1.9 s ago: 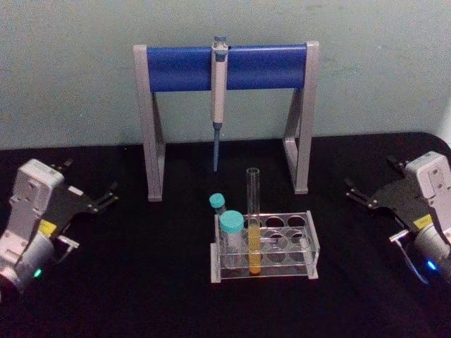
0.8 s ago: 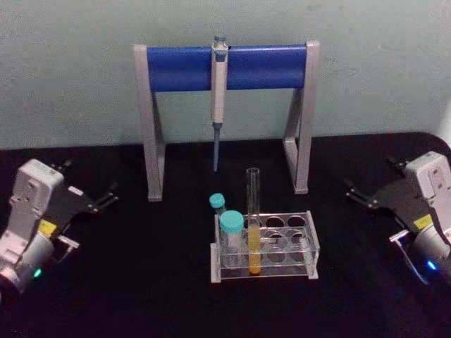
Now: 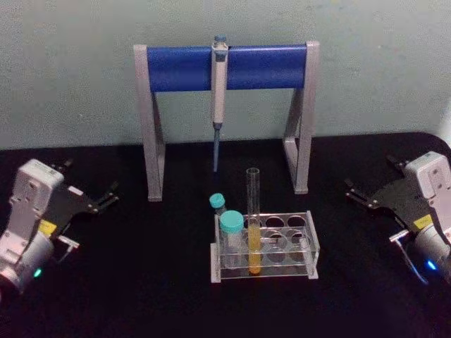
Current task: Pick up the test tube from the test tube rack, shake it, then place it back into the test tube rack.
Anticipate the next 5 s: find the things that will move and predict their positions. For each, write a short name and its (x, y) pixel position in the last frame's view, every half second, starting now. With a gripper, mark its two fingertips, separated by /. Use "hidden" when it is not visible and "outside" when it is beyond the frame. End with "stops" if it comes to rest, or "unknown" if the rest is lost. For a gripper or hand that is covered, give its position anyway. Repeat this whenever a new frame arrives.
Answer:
robot's right gripper: (350, 180)/(390, 158) (350, 180)/(390, 158) (350, 180)/(390, 158) (350, 184)/(390, 161) (330, 201)/(370, 177) (284, 213)/(320, 188) (256, 210)/(289, 185) (242, 203)/(273, 178) (236, 204)/(266, 180) (236, 204)/(266, 180) (240, 199)/(260, 183)

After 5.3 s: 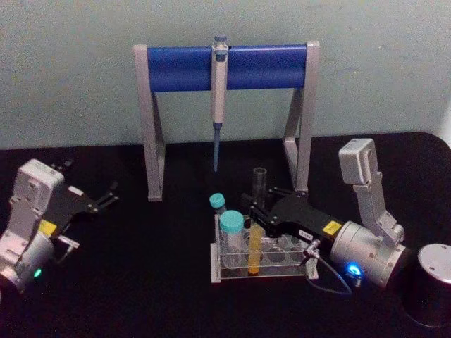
glass test tube with yellow liquid: (256, 221) (259, 220) (256, 219) (252, 218) (259, 190) (266, 152) (269, 146) (268, 148) (264, 157) (262, 159) (282, 147)
robot's right gripper: (246, 195)/(257, 187) (248, 194)/(255, 188) (243, 196)/(251, 189) (239, 196)/(247, 189) (246, 171)/(254, 163) (255, 130)/(264, 123) (251, 122)/(260, 115) (280, 122)/(290, 116) (274, 148)/(283, 140) (251, 136)/(259, 129) (273, 121)/(283, 115)

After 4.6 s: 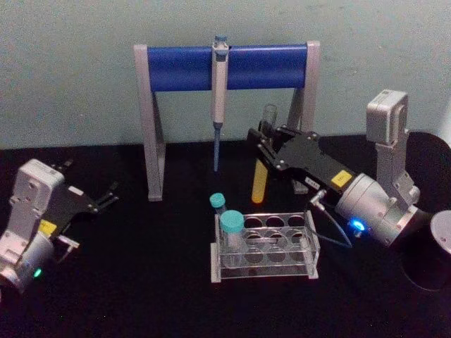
glass test tube with yellow liquid: (264, 154) (286, 145) (302, 163) (277, 162) (276, 149) (287, 142) (283, 151) (272, 165) (266, 163) (277, 149) (283, 146)
robot's right gripper: (254, 130)/(263, 124) (278, 120)/(287, 115) (291, 138)/(300, 132) (263, 150)/(272, 143) (268, 120)/(276, 114) (279, 117)/(288, 111) (294, 125)/(304, 119) (279, 155)/(288, 148) (251, 139)/(260, 132) (271, 124)/(280, 118) (275, 122)/(284, 116)

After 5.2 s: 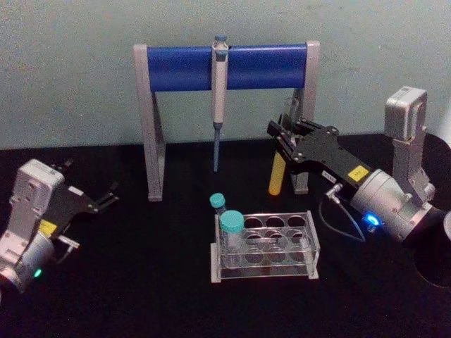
glass test tube with yellow liquid: (283, 146) (277, 163) (270, 179) (264, 194) (261, 200) (260, 201) (258, 209) (256, 217) (256, 221) (255, 222) (250, 222)
robot's right gripper: (275, 123)/(284, 117) (272, 126)/(281, 119) (260, 151)/(267, 142) (251, 175)/(258, 166) (251, 179)/(257, 170) (248, 180)/(255, 172) (247, 188)/(254, 180) (245, 195)/(252, 188) (245, 201)/(251, 193) (244, 201)/(251, 194) (240, 204)/(253, 190)

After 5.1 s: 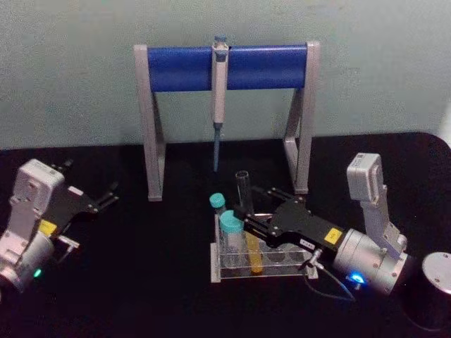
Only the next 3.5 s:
robot's right gripper: (239, 206)/(254, 189) (233, 213)/(260, 183) (239, 194)/(268, 164) (314, 136)/(356, 115) (330, 182)/(372, 168) (323, 209)/(363, 197) stops

